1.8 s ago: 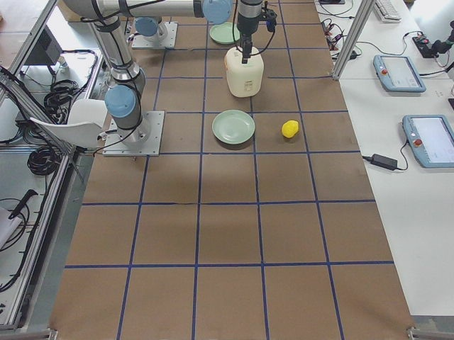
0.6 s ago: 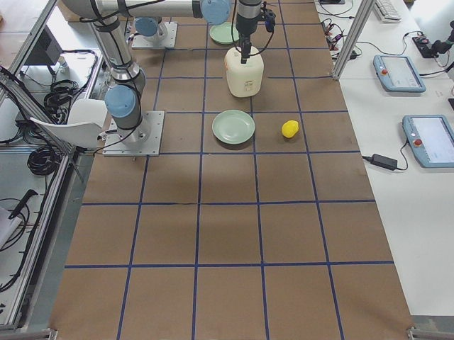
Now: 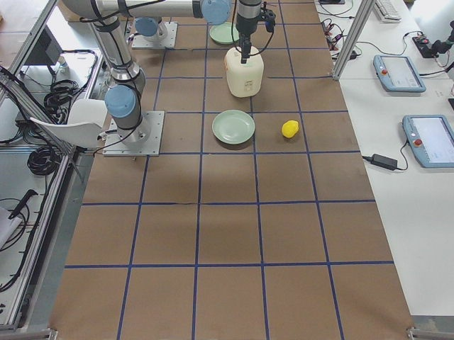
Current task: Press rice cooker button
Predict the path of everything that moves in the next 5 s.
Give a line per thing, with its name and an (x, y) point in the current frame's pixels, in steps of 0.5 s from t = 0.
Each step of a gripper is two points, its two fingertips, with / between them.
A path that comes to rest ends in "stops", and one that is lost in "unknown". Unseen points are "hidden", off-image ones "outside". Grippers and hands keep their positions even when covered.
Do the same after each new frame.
robot's right gripper: (241, 48)/(244, 63) (244, 42)/(246, 57) (246, 38)/(249, 51) (249, 45)/(253, 58) (249, 47)/(253, 61) (249, 47)/(252, 61) (249, 47)/(252, 61) (249, 47)/(252, 61) (249, 46)/(253, 60) (250, 44)/(254, 57) (254, 56)/(255, 60)

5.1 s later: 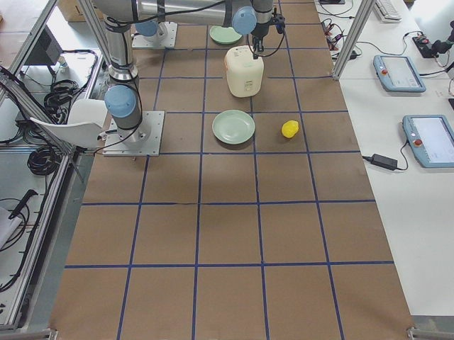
cream rice cooker: (244, 72) (244, 72) (244, 72) (244, 72) (244, 72) (244, 72) (244, 72) (244, 72) (244, 69) (244, 64) (243, 59)
robot's right gripper: (255, 57)/(255, 60) (256, 61)/(256, 63) (252, 65)/(253, 66) (252, 64)/(253, 65) (251, 63)/(252, 64) (250, 64)/(251, 65) (250, 64)/(250, 66) (250, 65)/(250, 65) (249, 65)/(249, 66) (249, 58)/(249, 60) (254, 40)/(257, 49)

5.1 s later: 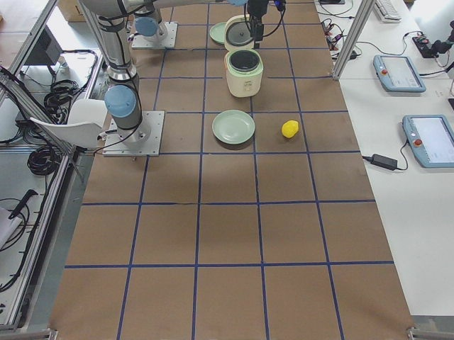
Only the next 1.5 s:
robot's right gripper: (253, 39)/(256, 49) (244, 44)/(248, 58) (243, 41)/(245, 56) (243, 41)/(245, 56)

